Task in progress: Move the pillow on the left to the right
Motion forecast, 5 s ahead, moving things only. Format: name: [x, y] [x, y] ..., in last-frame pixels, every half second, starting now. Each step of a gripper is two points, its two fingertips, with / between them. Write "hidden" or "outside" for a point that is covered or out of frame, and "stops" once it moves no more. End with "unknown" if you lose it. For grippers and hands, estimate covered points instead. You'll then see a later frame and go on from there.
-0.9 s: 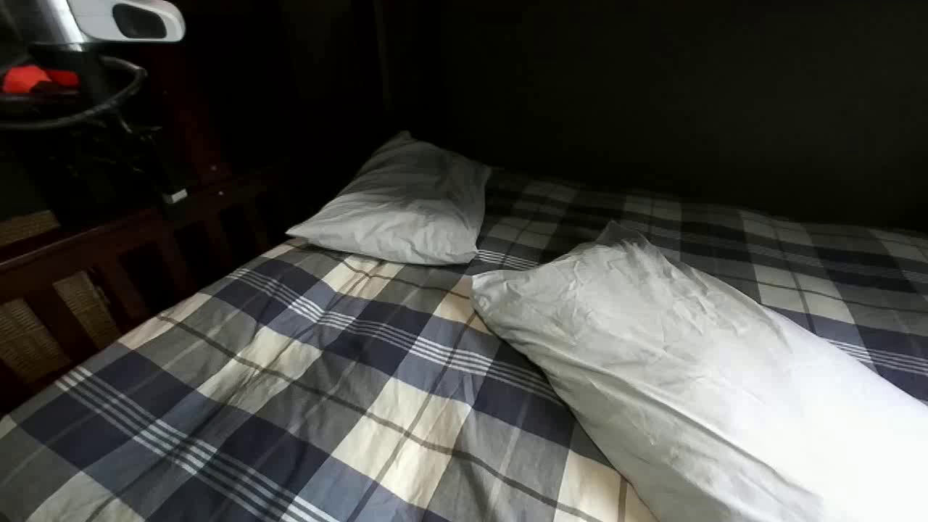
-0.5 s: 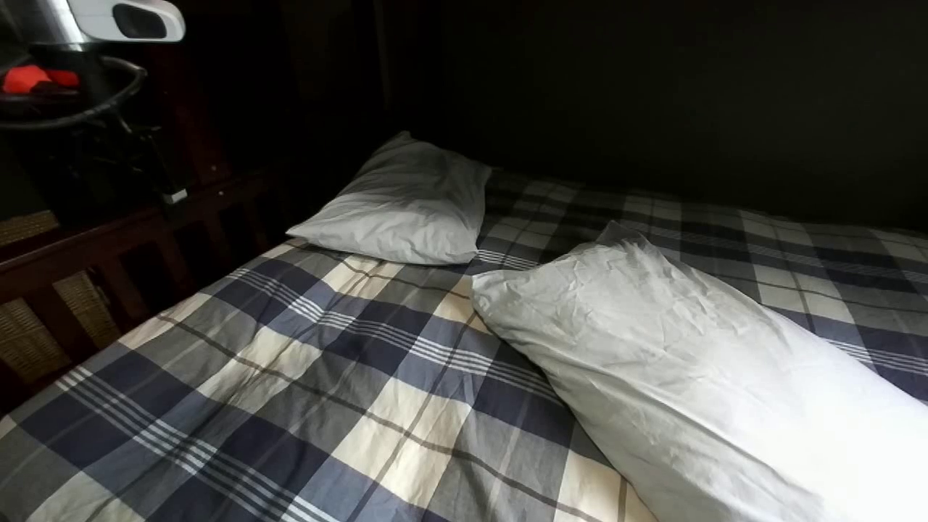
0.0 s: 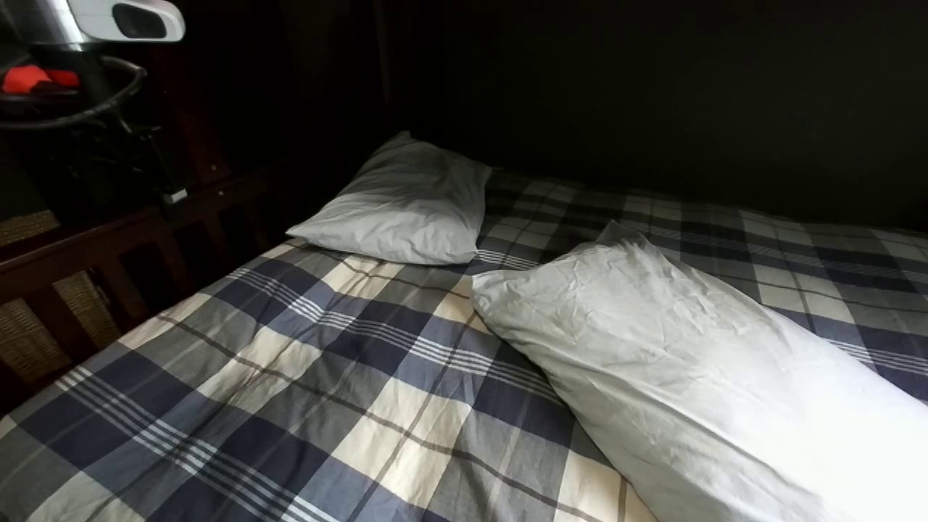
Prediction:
gripper: [178, 219]/[110, 202] [178, 219]/[110, 202] [198, 226]/[143, 211] [282, 255]/[251, 232] [357, 268]/[341, 236] [363, 265]/[348, 233] [378, 265]/[364, 232] [404, 261]/[392, 229] [420, 268]/[412, 236] [427, 264]/[423, 232] [431, 253]/[430, 237]

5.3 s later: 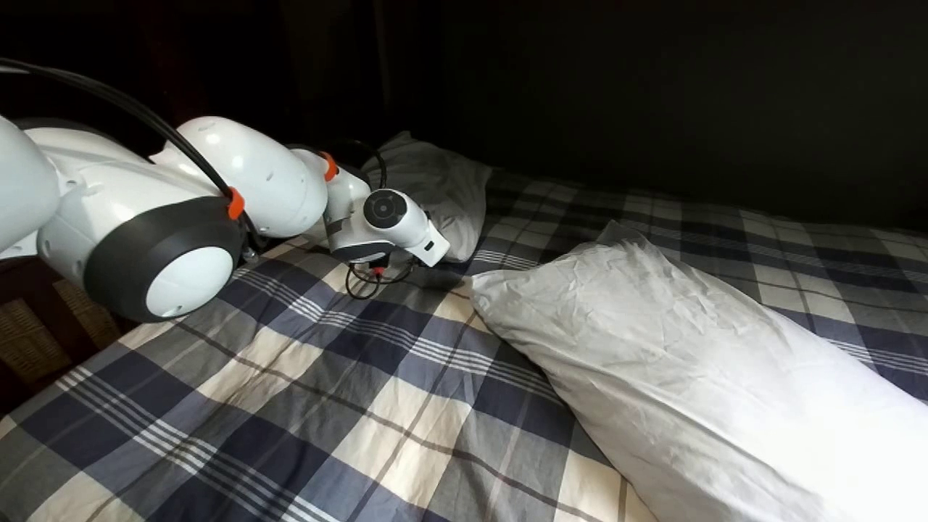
small white pillow: [407, 206] [441, 210] [475, 215] [511, 219] [588, 225] [665, 233] [737, 264] [753, 305] [747, 350] [744, 374] [744, 374]
gripper: [432, 249]/[432, 242] [459, 232]/[458, 227] [518, 210]/[517, 205] [604, 196]/[601, 191] [685, 186]/[681, 182] [790, 203]/[785, 198] outside outside outside [776, 223]/[754, 184] [657, 205]/[631, 176]

